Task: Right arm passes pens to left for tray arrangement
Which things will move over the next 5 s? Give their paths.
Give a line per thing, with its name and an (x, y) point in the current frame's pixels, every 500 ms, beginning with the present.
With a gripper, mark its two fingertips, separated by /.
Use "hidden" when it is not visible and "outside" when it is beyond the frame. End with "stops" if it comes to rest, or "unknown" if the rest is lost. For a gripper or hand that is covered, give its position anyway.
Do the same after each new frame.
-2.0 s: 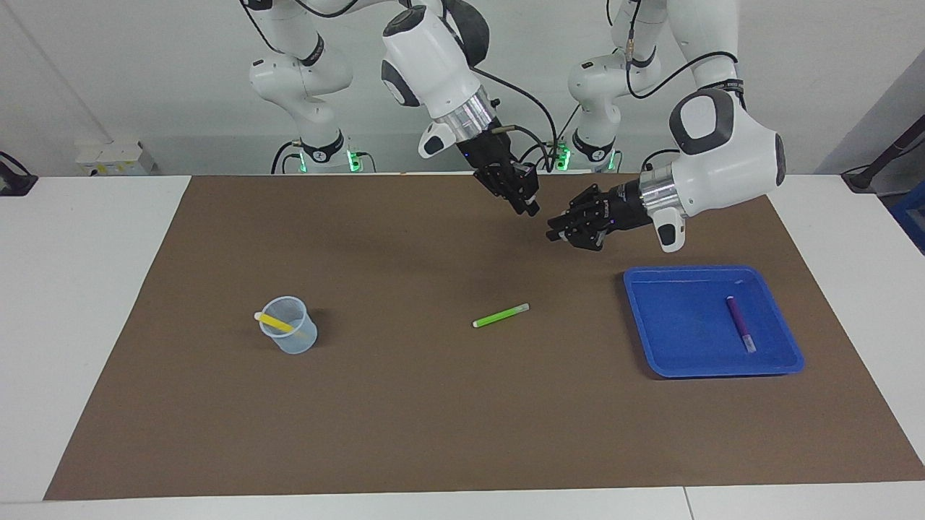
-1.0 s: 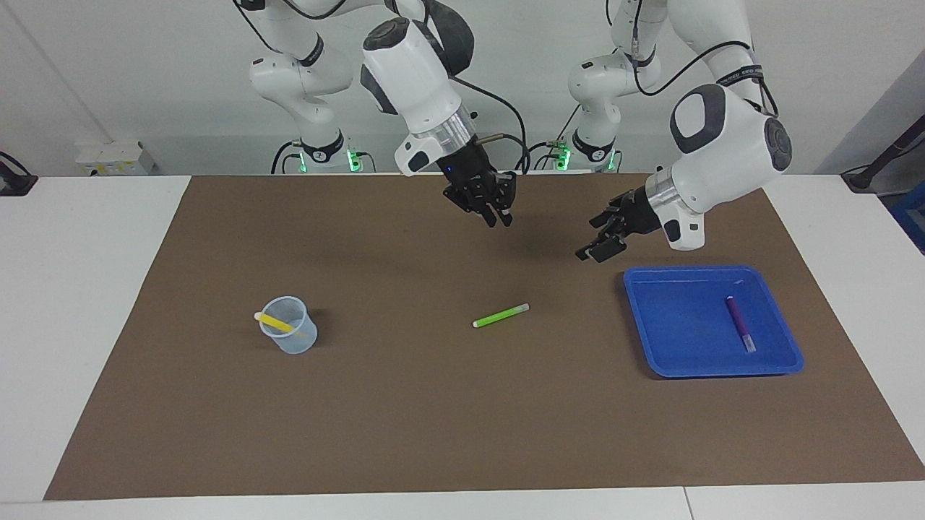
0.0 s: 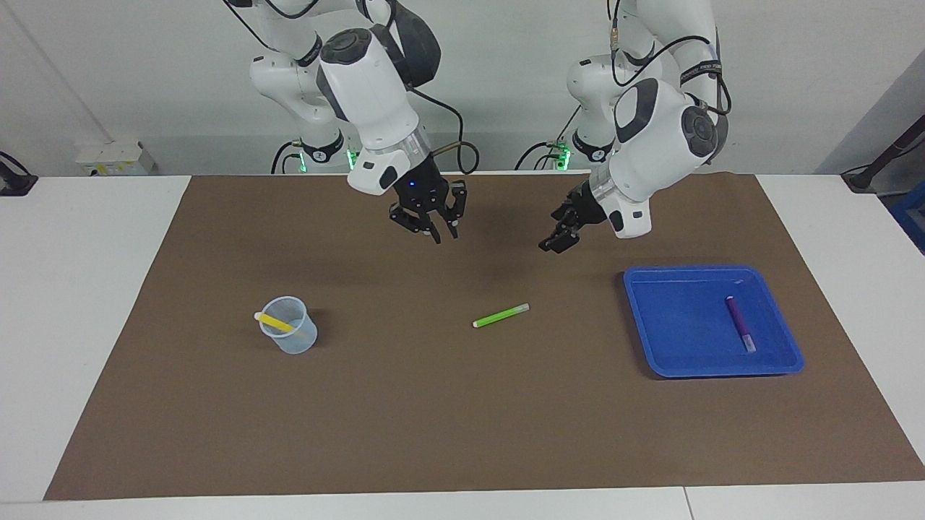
robot's left gripper: (544, 249)/(555, 220) (519, 267)/(519, 239) (527, 282)/(519, 260) (530, 286)/(520, 259) (531, 282)/(520, 252) (590, 295)/(568, 266) (583, 292)/(556, 261) (581, 298)/(559, 266) (558, 318)/(540, 283) (536, 326)/(517, 292) (520, 327)/(503, 293)
robot's right gripper: (437, 241)/(453, 236) (367, 257)/(382, 248) (294, 275)/(310, 261) (237, 281)/(252, 267) (214, 290)/(233, 278) (213, 289)/(232, 278) (216, 296)/(236, 287) (215, 308)/(235, 299) (217, 316)/(236, 307) (223, 319)/(241, 311) (229, 318)/(246, 311)

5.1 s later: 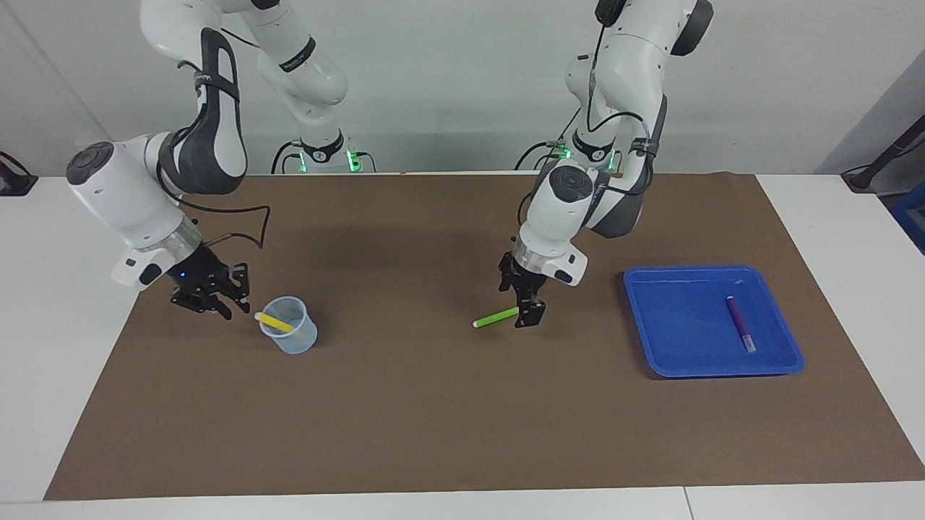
robot's left gripper: (520, 327)/(504, 294) (521, 329)/(504, 297) (518, 331)/(503, 298) (517, 333)/(505, 305) (514, 333)/(503, 307) (511, 329)/(505, 312) (509, 324)/(506, 318) (518, 328)/(516, 322) (522, 330)/(520, 324) (510, 329)/(508, 323) (518, 333)/(516, 327)
robot's right gripper: (231, 317)/(248, 311) (236, 317)/(253, 310) (242, 317)/(258, 310) (244, 316)/(260, 310) (251, 321)/(266, 315) (259, 321)/(273, 316) (259, 323)/(274, 317) (254, 323)/(269, 316) (257, 319)/(272, 312) (259, 317)/(272, 311) (261, 313)/(270, 309)

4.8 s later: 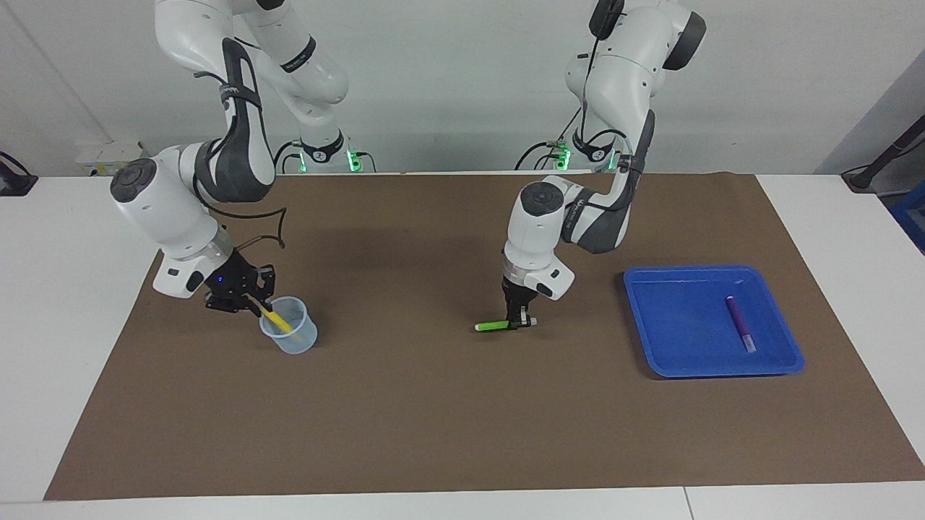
green pen: (506, 325) (511, 326) (508, 319) (509, 316) (543, 302) (576, 295) (596, 293) (609, 290) (637, 294) (667, 305) (680, 316)
yellow pen: (279, 321) (277, 321) (276, 319) (274, 319) (274, 300) (275, 269) (279, 243) (302, 229) (337, 223) (379, 219) (423, 213)
robot's left gripper: (512, 330)/(511, 325) (519, 333)/(518, 327) (514, 326)/(513, 320) (518, 322)/(518, 316) (562, 312)/(563, 306) (583, 304)/(587, 300) (599, 304)/(604, 300) (607, 297)/(614, 296) (629, 300)/(636, 299) (668, 311)/(675, 310) (680, 325)/(687, 325)
robot's right gripper: (261, 315)/(270, 310) (261, 313)/(269, 309) (259, 309)/(267, 305) (255, 307)/(263, 303) (254, 287)/(263, 283) (252, 255)/(261, 251) (254, 223)/(262, 219) (280, 209)/(289, 205) (313, 201)/(322, 198) (359, 197)/(368, 195) (404, 187)/(412, 187)

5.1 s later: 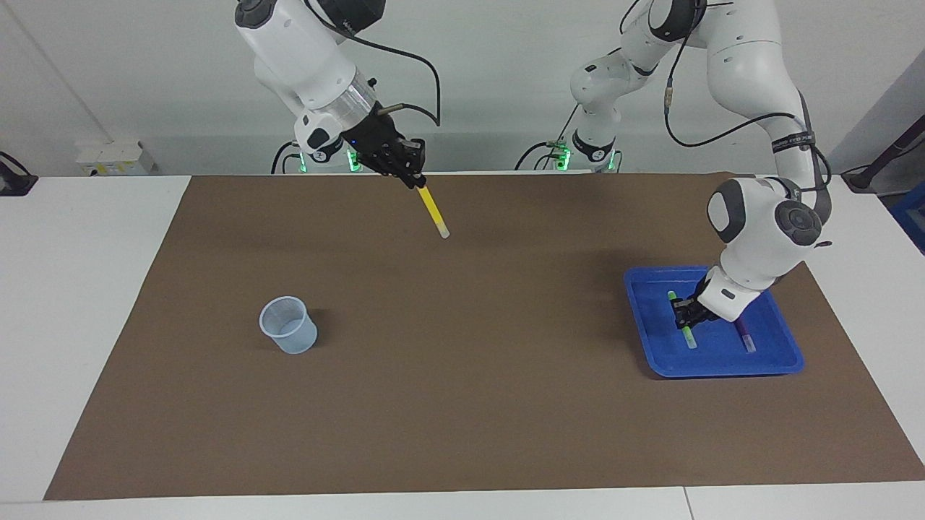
yellow pen: (434, 211) (451, 209) (467, 208) (510, 208) (520, 210) (533, 213) (542, 216) (548, 215) (549, 214) stops
robot's left gripper: (682, 326)/(689, 326) (693, 331)/(700, 331) (699, 329)/(706, 329) (697, 327)/(703, 327) (695, 329)/(710, 329) (681, 328)/(720, 330) (690, 328)/(734, 332) (678, 315)/(714, 312) (637, 292)/(658, 276) (610, 283)/(617, 256) (589, 272)/(590, 239)
robot's right gripper: (418, 185)/(425, 184) (446, 179)/(453, 180) (478, 178)/(483, 180) (493, 182)/(498, 184) (502, 181)/(507, 184) (516, 185)/(520, 188) (526, 191)/(530, 193) (529, 190)/(534, 193) (532, 188)/(536, 191) stops

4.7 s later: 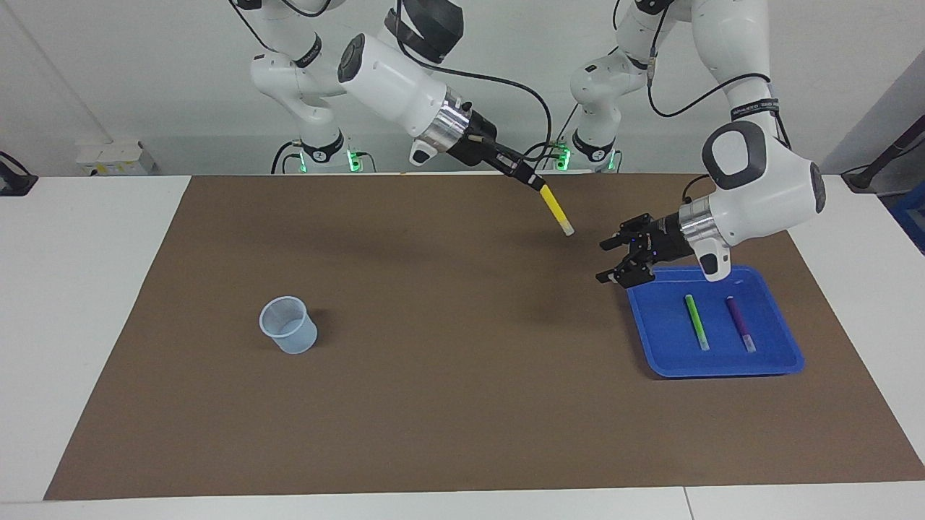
yellow pen: (555, 209) (555, 209) (555, 209) (555, 209) (555, 207) (558, 204) (562, 205) (578, 210) (596, 216) (620, 240) (641, 264)
robot's left gripper: (603, 280)/(605, 251) (581, 264)/(582, 232) (561, 245)/(566, 213) (550, 226)/(555, 197) (549, 212)/(552, 200) (551, 209)/(552, 202) (552, 209)/(553, 202) (572, 218)/(574, 212) (593, 223)/(598, 219) (614, 250)/(622, 249) (637, 270)/(646, 271)
robot's right gripper: (537, 184)/(542, 186) (537, 184)/(542, 186) (537, 184)/(542, 186) (537, 184)/(542, 186) (538, 183)/(542, 186) (537, 185)/(542, 188) (536, 185)/(542, 189) (532, 185)/(542, 191) (513, 190)/(527, 195) (449, 191)/(467, 192) (399, 194)/(422, 195)

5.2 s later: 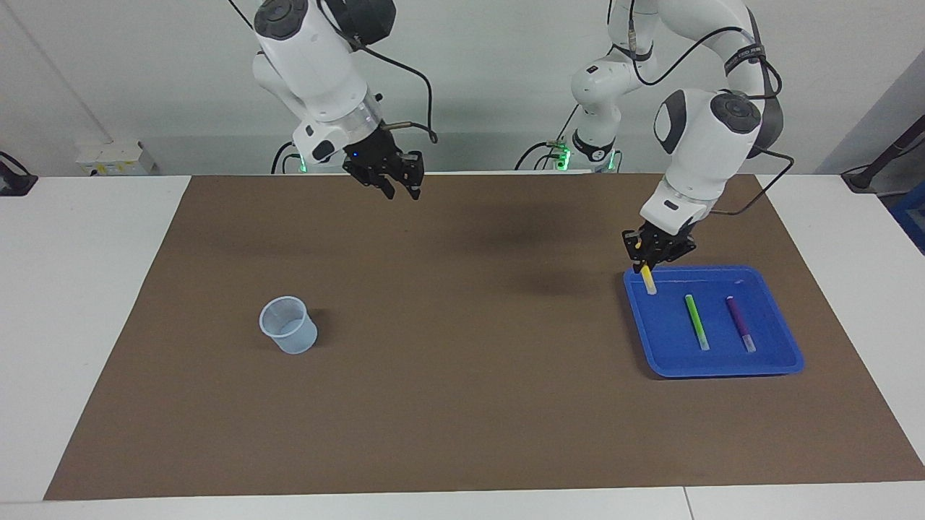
yellow pen: (645, 269) (653, 285) (670, 307) (670, 314) stops
robot's left gripper: (643, 274)/(651, 274) (646, 289)/(654, 290) (673, 319)/(681, 319) (663, 319)/(670, 318) (663, 319)/(670, 318) (664, 320)/(674, 320) (661, 321)/(678, 319) (669, 316)/(706, 313) (679, 292)/(723, 289) (687, 268)/(735, 263) (686, 267)/(735, 263)
robot's right gripper: (372, 200)/(398, 200) (338, 200)/(383, 201) (281, 214)/(331, 211) (223, 220)/(275, 218) (213, 216)/(266, 214) (202, 215)/(255, 214) stops

